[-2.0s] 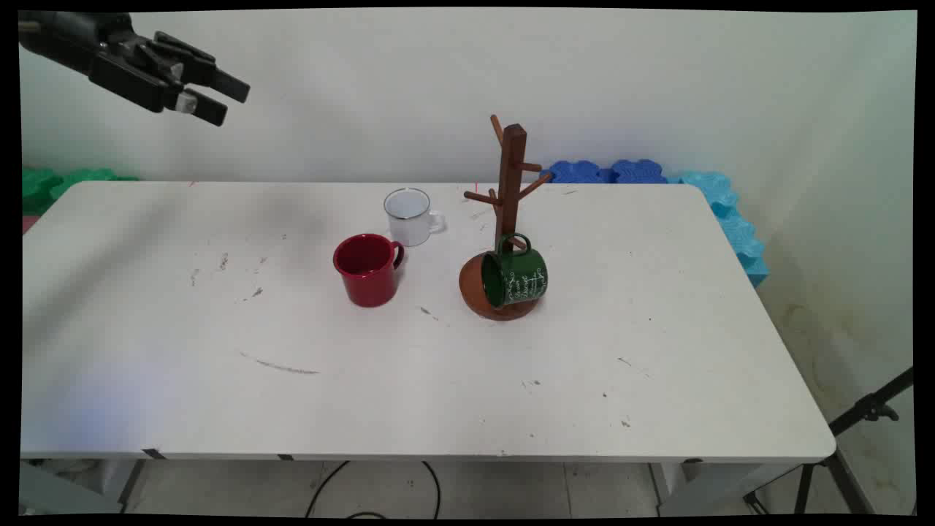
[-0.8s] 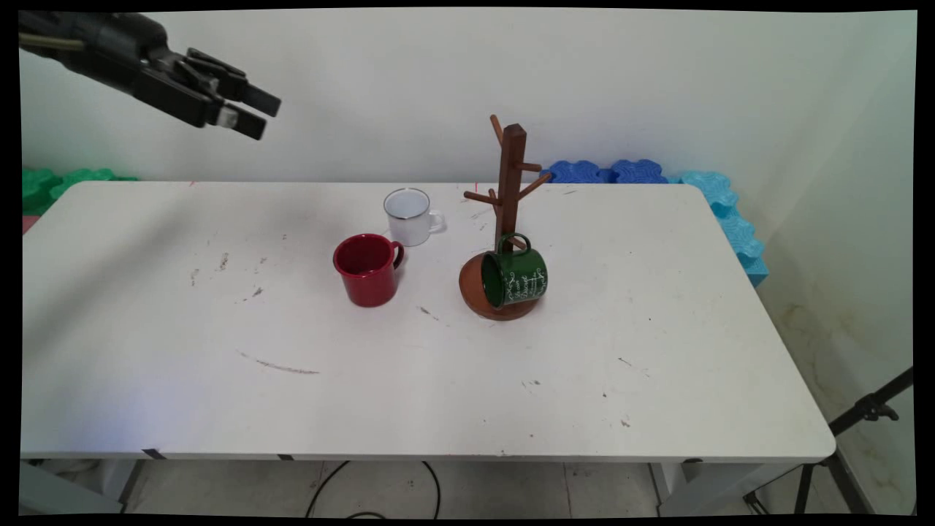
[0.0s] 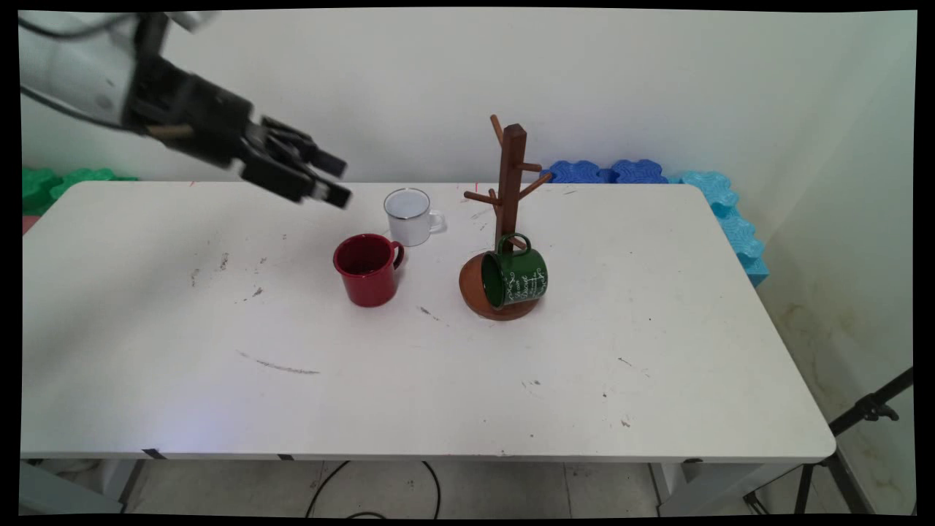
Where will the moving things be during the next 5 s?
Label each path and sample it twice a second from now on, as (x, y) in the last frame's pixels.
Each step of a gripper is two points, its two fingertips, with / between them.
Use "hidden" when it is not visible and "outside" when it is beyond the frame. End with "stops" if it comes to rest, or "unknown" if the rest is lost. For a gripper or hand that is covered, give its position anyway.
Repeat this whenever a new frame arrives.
black two-finger gripper: (348, 199)/(343, 169) (409, 261)/(394, 226) (453, 298)/(431, 263) (477, 317)/(451, 285) (491, 308)/(471, 281) (519, 300)/(496, 275) (530, 303)/(509, 278) (527, 293)/(515, 278) (524, 288)/(519, 280) (531, 292)/(528, 286) (528, 307)/(527, 298)

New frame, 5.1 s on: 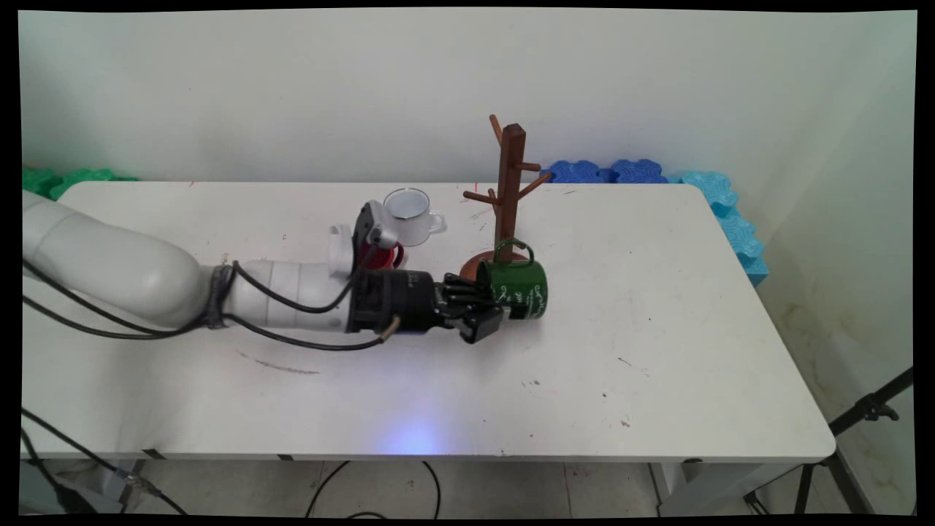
green mug with white lettering: (511, 286) (495, 274) (473, 254) (436, 246) (389, 256) (379, 271) (375, 288) (374, 292) (382, 298) (391, 306) (405, 313)
black two-finger gripper: (526, 311)/(524, 302) (502, 300)/(502, 291) (475, 281)/(476, 272) (435, 272)/(438, 264) (384, 279)/(387, 272) (374, 295)/(376, 287) (371, 312)/(372, 304) (368, 315)/(370, 306) (375, 321)/(376, 312) (384, 330)/(385, 321) (399, 338)/(400, 329)

